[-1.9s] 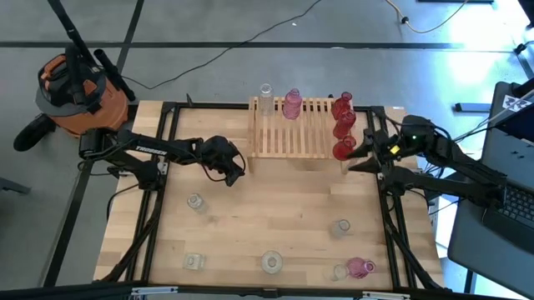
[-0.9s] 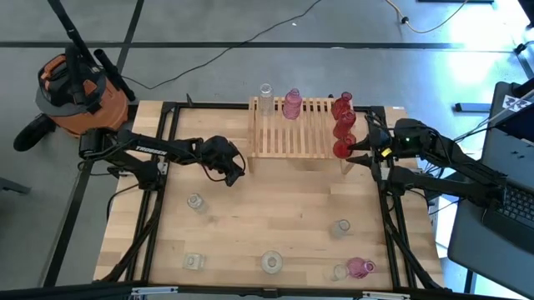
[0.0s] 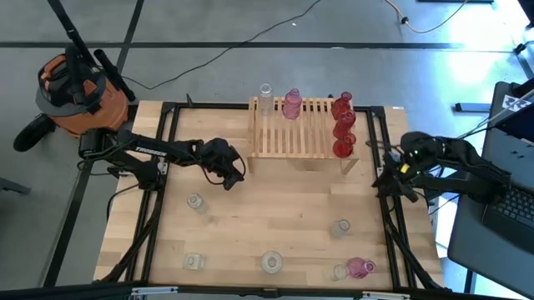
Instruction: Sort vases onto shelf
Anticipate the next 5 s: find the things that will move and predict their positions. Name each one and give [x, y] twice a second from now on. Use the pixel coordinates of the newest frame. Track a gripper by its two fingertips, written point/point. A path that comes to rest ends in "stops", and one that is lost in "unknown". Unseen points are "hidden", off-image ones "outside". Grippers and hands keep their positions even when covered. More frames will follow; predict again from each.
clear glass vase: [340, 228] [340, 228] [340, 228] [340, 228] [332, 232] [325, 230] [318, 218] [310, 211] [306, 206] [289, 166] [271, 137]
robot's right gripper: [376, 195]/[373, 188] [367, 200]/[364, 193] [360, 215]/[355, 208] [348, 228]/[345, 220] [334, 241]/[331, 232] [320, 236]/[319, 227] [312, 222]/[313, 213] [306, 212]/[307, 205] [302, 204]/[303, 201] [278, 173]/[279, 170] [266, 126]/[268, 124]

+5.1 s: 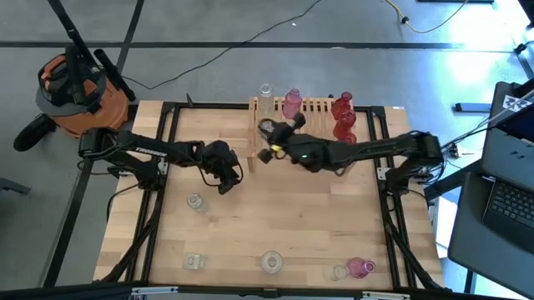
robot's left gripper: [239, 178]/[240, 182] [234, 180]/[235, 184] [234, 180]/[234, 185] [234, 179]/[234, 183] [233, 178]/[234, 183] [231, 159]/[232, 164] [188, 148]/[191, 153] [190, 159]/[194, 163] [193, 152]/[202, 159] [201, 153]/[210, 160] [206, 152]/[212, 157]
robot's right gripper: [262, 124]/[265, 121] [263, 122]/[266, 121] [264, 115]/[267, 114] [259, 115]/[267, 111] [255, 104]/[265, 97] [256, 96]/[265, 86] [260, 101]/[268, 91] [260, 96]/[267, 86] [263, 97]/[269, 87] stops

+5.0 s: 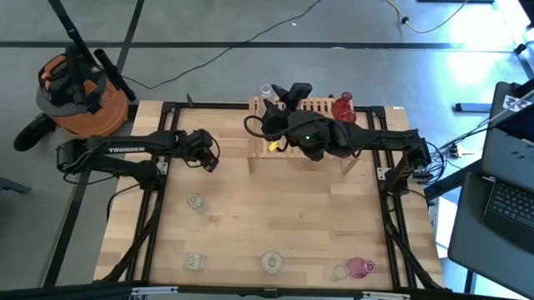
small round pink vase: hidden [209, 144] [225, 122] [275, 140] [292, 133] [293, 137] [294, 141] [295, 138] [295, 136] [293, 133] [295, 124]
robot's left gripper: [206, 152]/[212, 157] [206, 133]/[211, 137] [224, 113]/[226, 119] [275, 129]/[276, 137] [292, 122]/[298, 125] [289, 126]/[296, 129] [304, 141]/[307, 150] [300, 133]/[303, 143] [301, 131]/[304, 141] [300, 130]/[303, 139] [279, 109]/[287, 123]
robot's right gripper: [267, 97]/[273, 86] [269, 98]/[274, 88] [294, 91]/[301, 80] [328, 93]/[337, 81] [340, 102]/[346, 90] [348, 109]/[353, 96] [316, 149]/[314, 135] [305, 153]/[302, 134] [297, 147]/[295, 121] [292, 144]/[290, 129] [291, 139]/[290, 123]

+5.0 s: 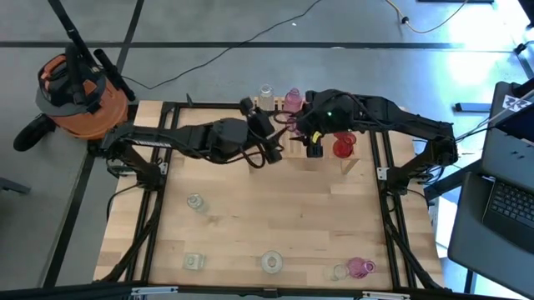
small round pink vase: [295, 124] [289, 132] [287, 138] [289, 140] [292, 140] [296, 138] [295, 139] hidden [298, 140] stops
robot's left gripper: [279, 109]/[287, 123] [230, 89]/[243, 103] [213, 87]/[224, 102] [215, 90]/[224, 105] [215, 90]/[224, 105] [215, 90]/[225, 105] [215, 91]/[225, 105] [215, 91]/[225, 105] [216, 91]/[226, 106] [220, 95]/[230, 110] [220, 94]/[229, 110]
robot's right gripper: [291, 139]/[290, 123] [276, 140]/[281, 125] [278, 137]/[290, 129] [278, 137]/[290, 131] [283, 135]/[296, 129] [281, 135]/[297, 128] [280, 129]/[295, 121] [276, 112]/[291, 101] [292, 146]/[299, 137] [299, 160]/[300, 159] [299, 155]/[299, 155]

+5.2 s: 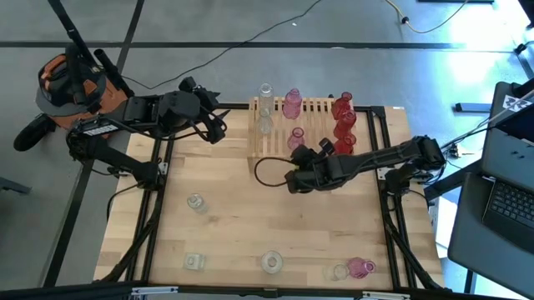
small round pink vase: [296, 139] [294, 134] [293, 131] [293, 131] [293, 130] [293, 122] stops
robot's left gripper: [220, 94]/[229, 110] [220, 94]/[229, 109] [220, 94]/[229, 109] [219, 95]/[228, 110] [219, 96]/[228, 110] [219, 96]/[228, 110] [219, 96]/[228, 110] [217, 97]/[226, 112] [218, 97]/[227, 112] [228, 107]/[235, 122] [232, 110]/[238, 126]
robot's right gripper: [300, 151]/[300, 151] [298, 146]/[298, 146] [299, 144]/[299, 144] [292, 152]/[292, 152] [292, 144]/[292, 144] [294, 137]/[294, 137] [292, 136]/[292, 136] [296, 149]/[296, 149] [319, 200]/[319, 199] [348, 266]/[349, 251] [366, 275]/[369, 262]

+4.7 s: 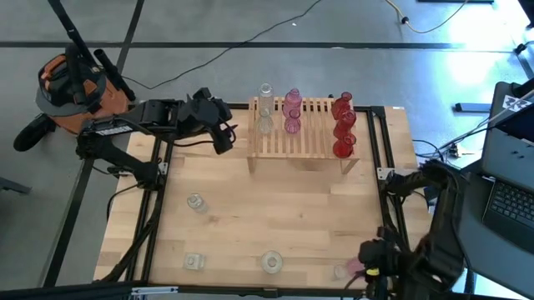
tapered pink vase: [360, 268] [360, 268] [359, 266] [359, 264] [358, 260] [355, 250] [345, 233] [317, 191] [294, 178] [297, 203] [300, 206]
robot's right gripper: [359, 269]/[362, 255] [362, 277]/[366, 265] [363, 268]/[366, 257] [367, 274]/[369, 262] [366, 270]/[368, 258] [364, 259]/[364, 258] [354, 229]/[354, 229] [326, 183]/[326, 182] [302, 158]/[302, 158] [301, 158]/[301, 158] [312, 201]/[312, 190]

